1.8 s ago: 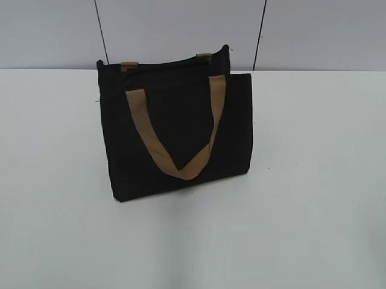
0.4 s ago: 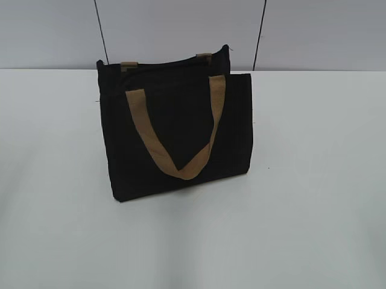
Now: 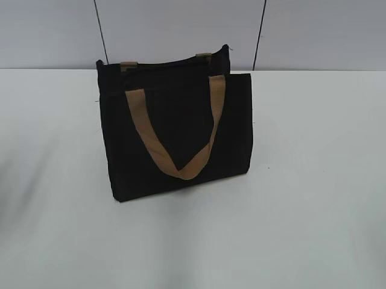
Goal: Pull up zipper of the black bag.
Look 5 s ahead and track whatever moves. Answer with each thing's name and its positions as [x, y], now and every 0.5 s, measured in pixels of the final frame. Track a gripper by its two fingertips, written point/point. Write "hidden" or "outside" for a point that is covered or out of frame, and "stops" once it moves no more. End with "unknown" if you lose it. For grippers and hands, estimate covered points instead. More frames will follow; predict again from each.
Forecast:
robot's left gripper: outside [44, 116]/[72, 123] [97, 138]/[116, 149] [114, 135]/[128, 144] [125, 140]/[136, 148] [129, 145]/[130, 145] [94, 96]/[95, 97] [64, 43]/[65, 44] [54, 16]/[55, 16] [62, 12]/[63, 13] [71, 23]/[72, 25]

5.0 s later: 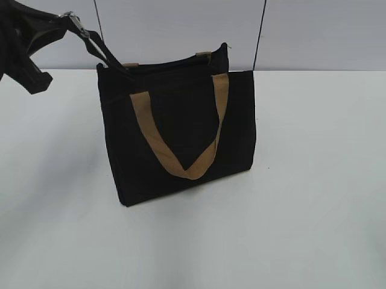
black tote bag with tan handles: [177, 125] [177, 125] [177, 125] [177, 125] [177, 125] [177, 125] [177, 125] [177, 125] [177, 125] [177, 124] [181, 117]
robot's left gripper: [72, 22]/[73, 24] [68, 20]/[69, 21] [67, 12]/[73, 19] [68, 13]/[72, 17] [71, 12]/[72, 13] outside outside outside [64, 25]/[65, 26] [48, 48]/[49, 49] [51, 50]/[52, 51]
robot's right gripper: outside outside outside [336, 170]/[363, 143] [272, 56]/[286, 34] [159, 54]/[168, 35] [106, 49]/[115, 33] [102, 37]/[107, 29] [117, 43]/[117, 43] [133, 58]/[133, 58] [171, 48]/[171, 48]

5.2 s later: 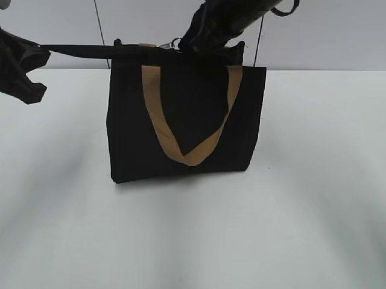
black tote bag with tan handles: [183, 114] [183, 114] [182, 115] [181, 116] [181, 116] [179, 116] [177, 118] [176, 120] [175, 123] stops
robot's left gripper: [54, 48]/[55, 49] [54, 48]/[55, 49] [50, 53]/[51, 53] [47, 58]/[48, 59] [47, 60]/[48, 61] [43, 65]/[44, 66] [38, 71]/[39, 72] [44, 75]/[45, 76] [28, 77]/[60, 91] outside/[29, 108] outside
robot's right gripper: [189, 52]/[189, 52] [203, 54]/[203, 54] [195, 51]/[195, 51] [194, 52]/[194, 52] [204, 53]/[204, 53] [207, 47]/[207, 47] [222, 49]/[222, 49] [235, 49]/[235, 49] [225, 53]/[239, 29] [246, 60]/[271, 47] [278, 104]/[306, 89]

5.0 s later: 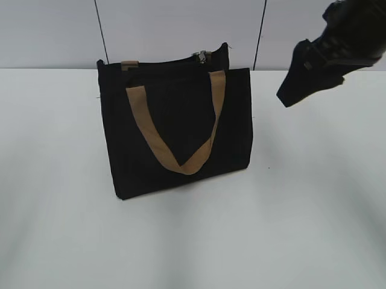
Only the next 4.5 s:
robot's right gripper: [283, 106]/[311, 90] [370, 173]/outside outside outside stops

